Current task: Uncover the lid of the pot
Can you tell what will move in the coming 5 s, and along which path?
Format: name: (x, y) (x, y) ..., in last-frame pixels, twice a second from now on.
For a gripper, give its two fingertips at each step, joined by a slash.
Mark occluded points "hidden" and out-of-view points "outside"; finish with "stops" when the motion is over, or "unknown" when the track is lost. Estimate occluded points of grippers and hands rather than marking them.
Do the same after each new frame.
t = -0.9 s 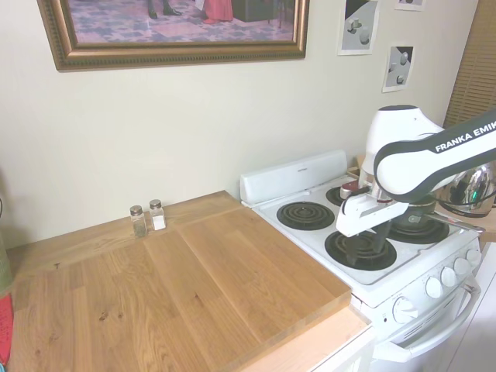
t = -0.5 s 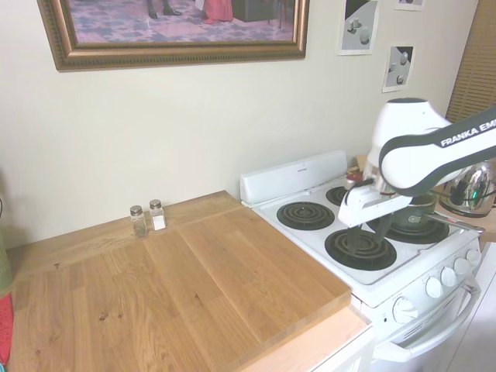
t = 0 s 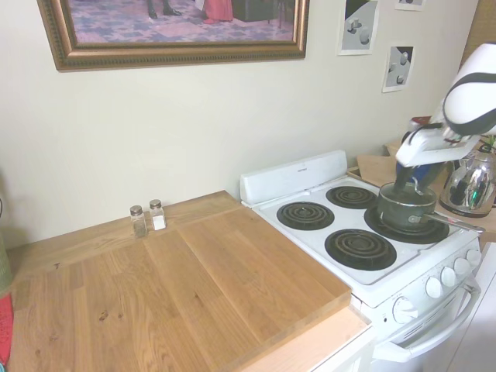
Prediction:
glass pot lid: (408, 193) (408, 193) (408, 193) (408, 193) (407, 193) (410, 189) (394, 184) (335, 201) (281, 225) (272, 242) (273, 246)
robot gripper: (396, 192)/(420, 189) (411, 181)/(433, 178) (404, 178)/(423, 175) (402, 183)/(419, 179) (407, 184)/(412, 183) (410, 180)/(413, 179) (392, 173)/(395, 172) (332, 189)/(336, 187) (277, 214)/(281, 211) (272, 232)/(276, 230) (275, 238)/(280, 236)

